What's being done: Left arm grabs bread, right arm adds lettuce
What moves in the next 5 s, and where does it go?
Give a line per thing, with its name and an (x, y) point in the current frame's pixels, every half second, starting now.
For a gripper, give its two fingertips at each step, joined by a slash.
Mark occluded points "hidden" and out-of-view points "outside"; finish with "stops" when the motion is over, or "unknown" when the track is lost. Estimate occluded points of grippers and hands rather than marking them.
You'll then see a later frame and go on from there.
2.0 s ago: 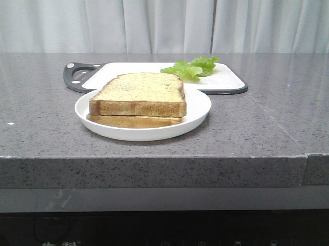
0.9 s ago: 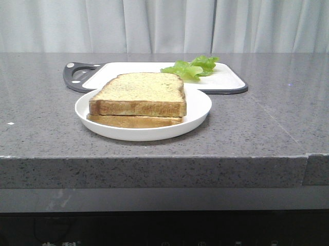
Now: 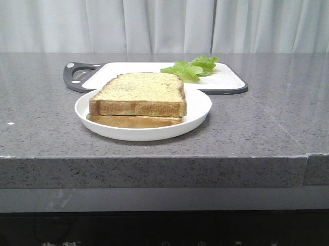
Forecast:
toasted bread slice: (140, 94) (140, 94) (140, 94) (140, 94) (144, 94) (146, 94) (89, 57) (53, 43) (34, 40) stops
robot's left gripper: outside outside (27, 47)/(54, 36) (96, 85)/(120, 73) (108, 89)/(124, 81) (115, 89)/(116, 88) (82, 36)/(83, 35) outside outside stops
robot's right gripper: outside outside outside outside outside outside outside outside (253, 21)/(277, 32) (216, 38)/(233, 50) (195, 58)/(210, 68)

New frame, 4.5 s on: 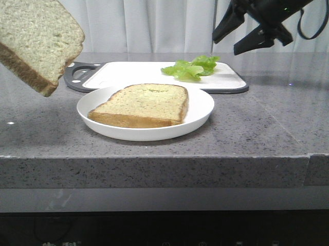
toasted bread slice: (33, 41) (33, 41) (33, 41) (32, 42) (32, 40) (32, 37) (39, 30) (98, 30) (135, 56) (138, 76) (137, 78)
green lettuce leaf: (191, 69) (190, 69) (181, 66) (179, 5) (146, 17) (134, 73) (140, 88) (141, 92) (141, 94) stops
robot's left gripper: outside outside outside outside outside outside outside outside (108, 52)/(109, 51) (103, 69)/(115, 47) (36, 38)/(57, 22)
robot's right gripper: (216, 38)/(233, 50) (195, 57)/(210, 68) (198, 60)/(200, 61) outside (180, 0)/(181, 3) (161, 56)/(163, 58) (178, 71)/(191, 83) (216, 20)/(230, 33) (217, 21)/(231, 35) (217, 21)/(231, 35) outside/(299, 1)

